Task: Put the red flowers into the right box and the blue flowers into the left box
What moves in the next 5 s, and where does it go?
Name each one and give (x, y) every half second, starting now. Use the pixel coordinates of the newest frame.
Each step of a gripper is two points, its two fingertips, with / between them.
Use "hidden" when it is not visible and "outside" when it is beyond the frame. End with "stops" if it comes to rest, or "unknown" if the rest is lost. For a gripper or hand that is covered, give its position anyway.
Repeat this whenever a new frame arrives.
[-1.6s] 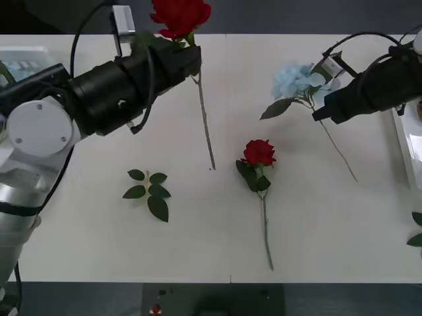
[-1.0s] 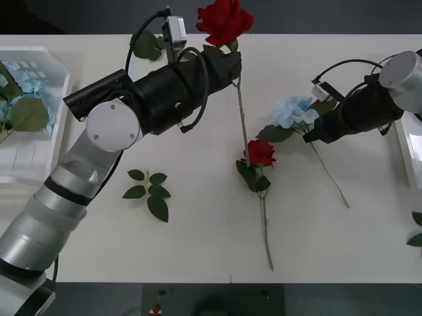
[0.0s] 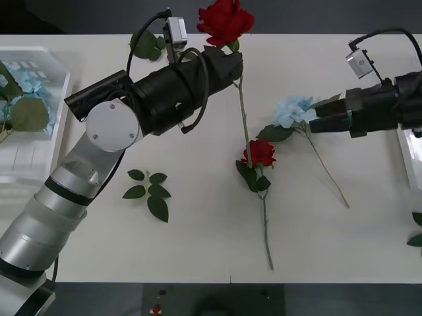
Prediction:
large red rose: (233, 70) (232, 70) (232, 70) (234, 68) (293, 69) (399, 76) hidden hidden hidden hidden hidden
robot's left gripper: (239, 55)/(239, 55) (239, 55)/(239, 55) (239, 55)/(239, 55) (243, 52)/(235, 58) (236, 71)/(212, 82) (189, 110)/(166, 100) (178, 112)/(161, 92) (174, 126)/(159, 107) (186, 132)/(176, 113) (176, 127)/(167, 105) (170, 127)/(161, 105)
robot's right gripper: (310, 125)/(315, 112) (276, 146)/(282, 131) (243, 135)/(248, 129) (245, 129)/(245, 128) (296, 119)/(296, 118) outside outside outside (419, 140)/outside (361, 140)/(384, 126) (305, 144)/(330, 130)

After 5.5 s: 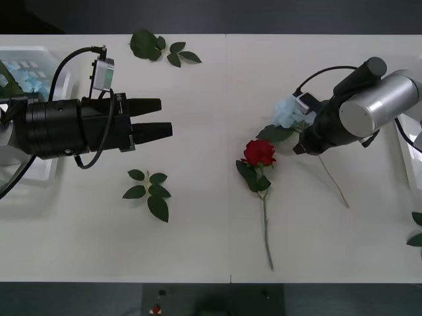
blue hydrangea: (303, 135) (303, 135) (296, 100) (280, 62) (239, 39) (210, 24) (208, 20) (210, 19) (193, 15) (165, 9) (74, 10)
robot's left gripper: (170, 127)/(161, 105) (170, 127)/(161, 105) (170, 126)/(161, 105) (174, 126)/(163, 104) (197, 130)/(183, 109) (220, 136)/(202, 119) (226, 128)/(213, 117) (223, 119)/(222, 119) (224, 114)/(223, 114) (191, 92)/(191, 92) (89, 81)/(89, 81)
robot's right gripper: (297, 150)/(321, 133) (307, 153)/(312, 148) (307, 139)/(307, 139) (285, 86)/(285, 86) (230, 74)/(230, 74) (204, 45)/(204, 45) (203, 44)/(204, 44) (204, 44)/(204, 44) (211, 50)/(219, 47) (227, 68)/(240, 55) (260, 125)/(278, 114)

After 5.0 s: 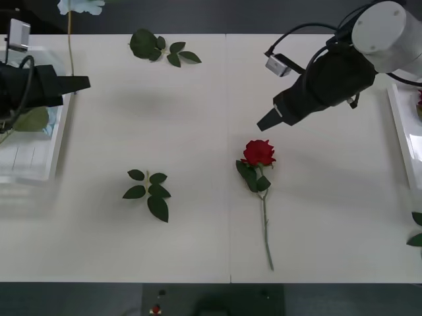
blue hydrangea: (74, 10) (7, 9) hidden hidden (9, 86) stops
small red rose: (259, 190) (259, 190) (259, 190) (259, 190) (259, 190) (260, 188) (262, 180) (295, 144) hidden hidden hidden
robot's left gripper: (89, 81)/(89, 81) outside outside outside outside (58, 127)/(52, 117) (126, 132)/(114, 116) (160, 119)/(147, 102) (160, 116)/(147, 100) stops
robot's right gripper: (260, 125)/(278, 114) (274, 149)/(308, 141) (271, 170)/(308, 162) (247, 189)/(283, 184) (241, 184)/(273, 183) (248, 183)/(266, 182) (258, 181)/(258, 181) (290, 138)/(290, 138) (404, 77)/(404, 77) outside outside

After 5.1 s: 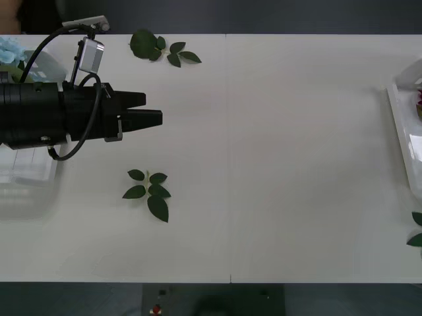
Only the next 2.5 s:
robot's right gripper: outside outside (382, 83)/(415, 75) (351, 96)/(358, 71) (306, 117)/(304, 81) (282, 117)/(282, 81)

